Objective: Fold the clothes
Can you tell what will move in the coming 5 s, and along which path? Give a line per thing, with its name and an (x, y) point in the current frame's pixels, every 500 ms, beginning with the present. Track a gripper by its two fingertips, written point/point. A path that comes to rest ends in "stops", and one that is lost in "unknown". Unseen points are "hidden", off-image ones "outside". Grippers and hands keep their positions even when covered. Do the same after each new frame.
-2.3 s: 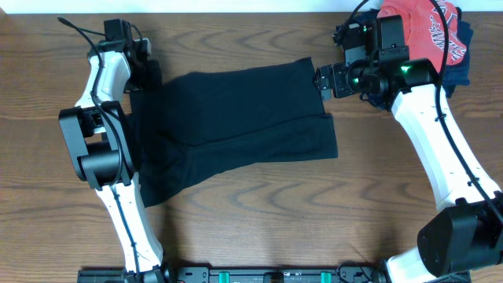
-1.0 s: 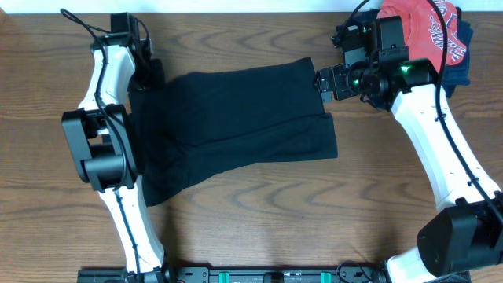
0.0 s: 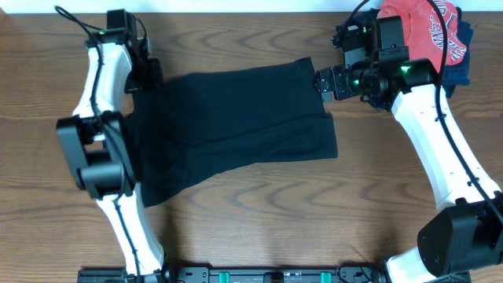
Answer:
black t-shirt: (222, 123) (224, 128) (227, 132) (229, 135) (229, 135) (229, 135) (228, 135) (226, 133) stops
robot's left gripper: (151, 86)/(151, 86) (175, 125)/(176, 125) (183, 161)/(186, 161) (174, 120)/(193, 120) (182, 120)/(199, 122) (188, 122)/(205, 124) (194, 125)/(195, 125) (183, 79)/(184, 79) (170, 71)/(171, 71) (171, 77)/(172, 77) (171, 79)/(172, 78)
robot's right gripper: (314, 83)/(349, 74) (314, 83)/(348, 74) (314, 82)/(348, 72) (314, 82)/(348, 72) (314, 83)/(348, 73) (314, 83)/(348, 73) (315, 83)/(348, 73) (313, 72)/(344, 63) (297, 55)/(325, 48) (285, 59)/(307, 53) (289, 60)/(312, 57)

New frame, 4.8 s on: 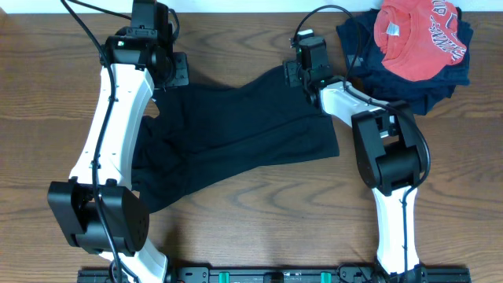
black t-shirt: (224, 131) (224, 130) (224, 130) (234, 105) (228, 117) (226, 126) stops
robot's left gripper: (171, 77)/(172, 77) (170, 78)/(171, 78) (167, 71)/(168, 71) (163, 53)/(164, 53) (166, 91)/(167, 91) (178, 141)/(179, 141) (178, 145)/(180, 145) (174, 142)/(180, 141) (147, 135)/(184, 130) (120, 131)/(158, 120) (115, 129)/(153, 117)
robot's right gripper: (289, 62)/(311, 57) (292, 61)/(308, 59) (302, 58)/(302, 58) (332, 29)/(332, 29) (341, 56)/(341, 56) (344, 63)/(344, 63) (345, 84)/(345, 84) (347, 111)/(354, 110) (336, 100)/(361, 96) (334, 108)/(352, 105) (340, 109)/(340, 109)

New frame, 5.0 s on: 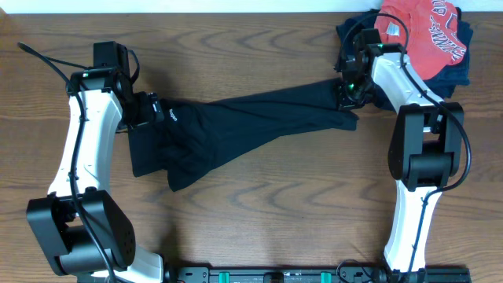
black t-shirt: (224, 127) (234, 127) (243, 125) (229, 129) (225, 130) (225, 130) (225, 130) (225, 130) (226, 130) (220, 129) (213, 128)
robot's left gripper: (115, 129)/(153, 117) (109, 129)/(147, 116) (109, 128)/(147, 116) (109, 128)/(147, 116) (109, 128)/(147, 116) (109, 128)/(147, 116) (130, 135)/(164, 125) (144, 143)/(172, 137) (168, 141)/(169, 140) (163, 143)/(164, 142) (151, 129)/(152, 128)
robot's right gripper: (340, 109)/(340, 109) (357, 107)/(357, 107) (350, 92)/(350, 92) (288, 101)/(288, 101) (259, 112)/(259, 112) (234, 115)/(262, 103) (271, 84)/(303, 75) (274, 85)/(306, 75) (274, 85)/(306, 74) (271, 82)/(291, 75) (273, 104)/(273, 104)

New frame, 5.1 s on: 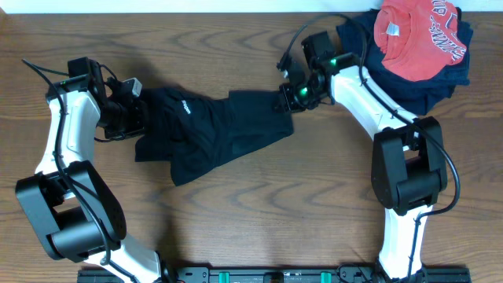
black t-shirt: (211, 127) (220, 121) (249, 119) (256, 120) (258, 119) (258, 117) (258, 117) (258, 117) (254, 117) (251, 113) (257, 101)
robot's left gripper: (151, 129)/(152, 128) (177, 113)/(177, 112) (243, 99)/(243, 99) (273, 99)/(273, 100) (268, 97)/(272, 98) (249, 70)/(282, 75) (181, 73)/(216, 68) (159, 88)/(197, 83) (159, 92)/(197, 86) stops
robot's right gripper: (274, 110)/(274, 110) (278, 123)/(278, 123) (278, 123)/(278, 123) (278, 123)/(278, 123) (288, 86)/(290, 86) (312, 51)/(322, 52) (281, 83)/(305, 79) (278, 106)/(303, 103) (272, 114)/(284, 114) (268, 107)/(268, 107) (272, 91)/(272, 91)

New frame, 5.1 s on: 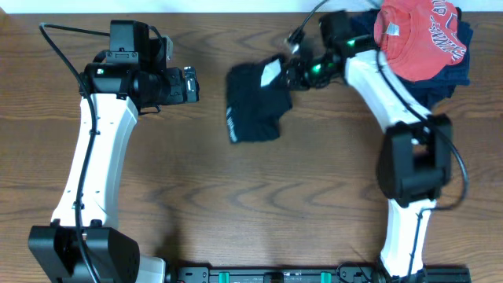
black t-shirt: (258, 99) (315, 38) (402, 2) hidden (417, 2) (417, 17) (423, 21) (423, 21) (425, 24) stops
robot's left gripper: (159, 93)/(197, 87) (157, 93)/(195, 87) (157, 91)/(195, 86) (156, 91)/(195, 86) (156, 85)/(195, 80) stops
robot's right gripper: (275, 81)/(275, 81) (336, 11)/(336, 11) outside outside outside (428, 30)/(430, 33) (429, 13)/(468, 29) outside (422, 26)/(456, 34) (422, 26)/(456, 35) outside

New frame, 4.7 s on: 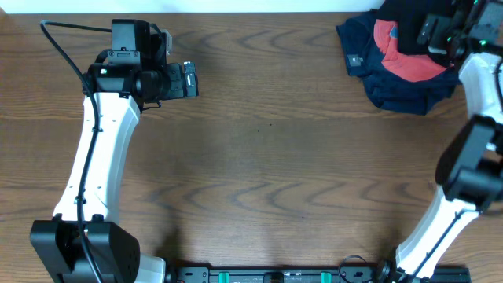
robot's right gripper: (430, 16)/(469, 22) outside (415, 38)/(461, 42) (402, 52)/(452, 48) (363, 128)/(407, 117) (357, 157)/(400, 148) (354, 163)/(396, 154) stops

